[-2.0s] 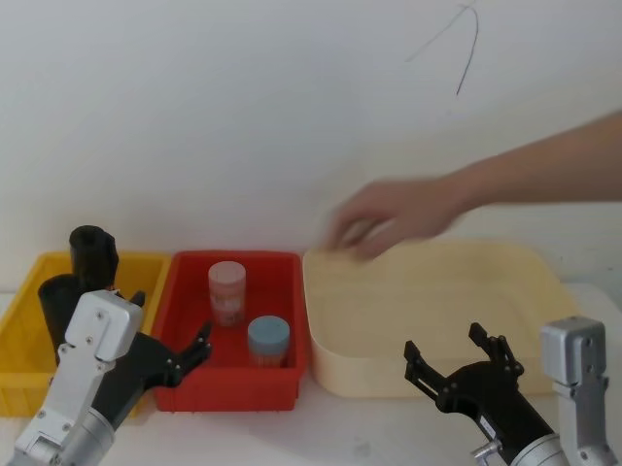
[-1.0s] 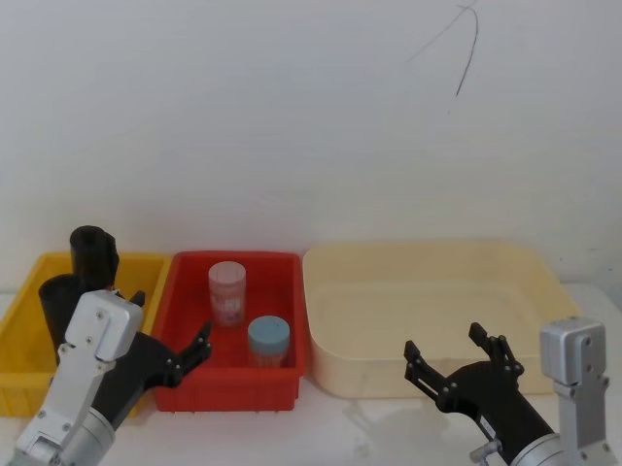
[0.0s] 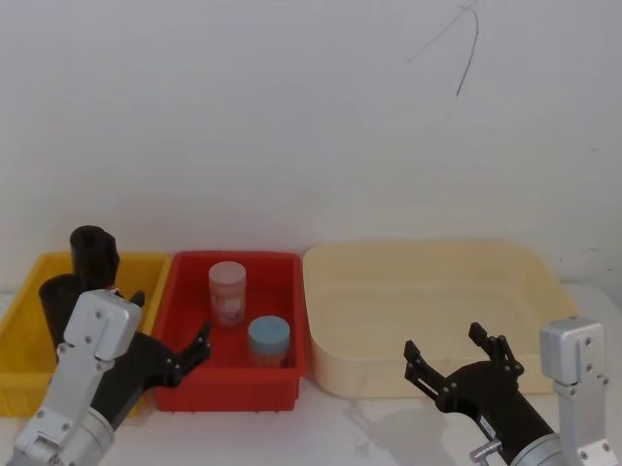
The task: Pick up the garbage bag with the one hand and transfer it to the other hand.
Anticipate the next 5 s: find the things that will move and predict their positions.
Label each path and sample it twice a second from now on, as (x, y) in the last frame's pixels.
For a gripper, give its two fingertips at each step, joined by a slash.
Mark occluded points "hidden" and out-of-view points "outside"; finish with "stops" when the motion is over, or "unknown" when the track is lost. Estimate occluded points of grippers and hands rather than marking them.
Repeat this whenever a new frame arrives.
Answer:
black garbage bag roll: (73, 327) (73, 327) (73, 327) (73, 327) (73, 327) (72, 327) (71, 319) (75, 276) (91, 234) (155, 194) (221, 189)
robot's left gripper: (148, 293)/(211, 324) (117, 313)/(181, 342) (59, 315)/(125, 337) (41, 295)/(106, 313) (56, 284)/(117, 302) (58, 287)/(115, 303) (70, 291)/(103, 300) (73, 263)/(99, 270) (84, 176)/(107, 183) (149, 137)/(170, 143) (227, 142)/(245, 148)

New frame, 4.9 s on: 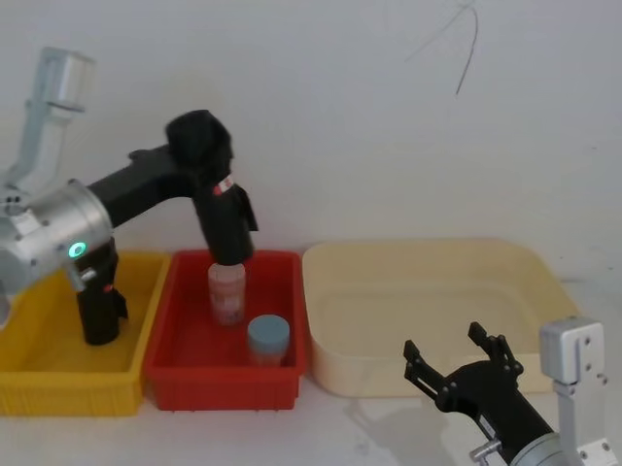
black garbage bag roll: (215, 187) (244, 196) (258, 200) stops
robot's left gripper: (214, 138)/(232, 144) (255, 150)/(272, 157) (266, 154)/(282, 161) stops
robot's right gripper: (408, 343)/(470, 324) (404, 342)/(465, 322) (369, 335)/(426, 310) (336, 315)/(391, 289) (317, 302)/(370, 277) (300, 289)/(354, 264) (297, 287)/(351, 262) (286, 279)/(340, 255) (278, 264)/(333, 241) (263, 260)/(319, 237) (247, 252)/(303, 228)

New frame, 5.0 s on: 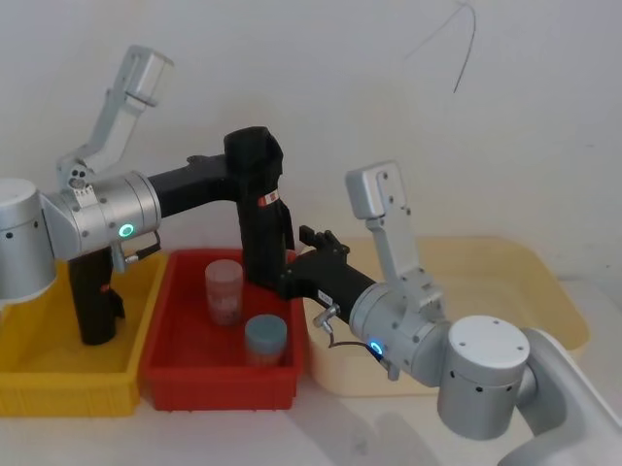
black garbage bag roll: (259, 201) (259, 201) (259, 201) (258, 202) (272, 204) (295, 207) (319, 210) (364, 220) (375, 299) stops
robot's left gripper: (270, 155)/(286, 162) (270, 155)/(286, 162) (270, 155)/(286, 162) (270, 155)/(286, 162) (270, 155)/(286, 162) (264, 152)/(295, 164) (245, 142)/(291, 156) (224, 133)/(272, 141) (183, 133)/(235, 138) (165, 134)/(220, 138) (160, 134)/(215, 138)
robot's right gripper: (247, 252)/(303, 228) (233, 247)/(288, 223) (224, 239)/(278, 217) (231, 231)/(264, 218) (232, 230)/(261, 218) (241, 229)/(270, 219) (286, 234)/(314, 228) (332, 242)/(361, 239) (349, 246)/(395, 241) (353, 247)/(406, 241) (346, 224)/(401, 216)

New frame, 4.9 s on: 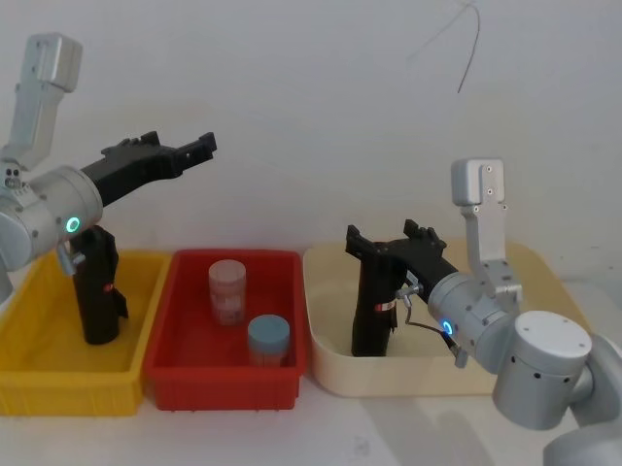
robot's right gripper: (350, 228)/(405, 220) (310, 243)/(366, 226) (239, 315)/(294, 285) (205, 332)/(260, 300) (205, 316)/(258, 284) (220, 318)/(268, 281) (226, 326)/(271, 286) (226, 328)/(270, 290) (237, 336)/(280, 299) (246, 338)/(287, 302) (247, 328)/(274, 304)

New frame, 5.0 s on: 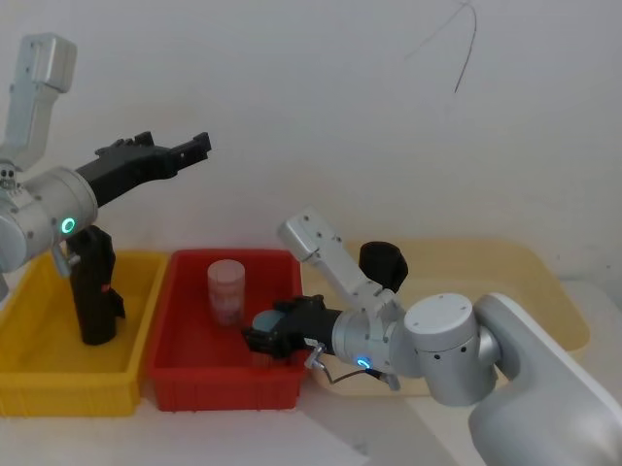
black garbage bag roll: (376, 302) (376, 302) (376, 302) (376, 302) (387, 309) (393, 320) (391, 331) (390, 342) stops
toothpick jar with blue lid: (270, 342) (267, 337) (276, 308) (310, 277) (363, 269) (387, 277) (390, 288) (393, 298) stops
robot's left gripper: (158, 134)/(213, 138) (158, 134)/(213, 138) (158, 134)/(213, 138) (158, 134)/(213, 138) (158, 134)/(213, 138) (158, 134)/(213, 138) (158, 134)/(213, 138) (158, 134)/(213, 138) (180, 148)/(231, 154) (221, 181)/(266, 191) (245, 209)/(285, 222)
robot's right gripper: (247, 328)/(274, 304) (243, 321)/(272, 298) (248, 293)/(279, 272) (284, 241)/(316, 226) (348, 239)/(378, 228) (381, 251)/(414, 242) (365, 236)/(412, 225) (349, 210)/(401, 199) (329, 219)/(387, 206) (320, 225)/(382, 212) (318, 226)/(380, 213)

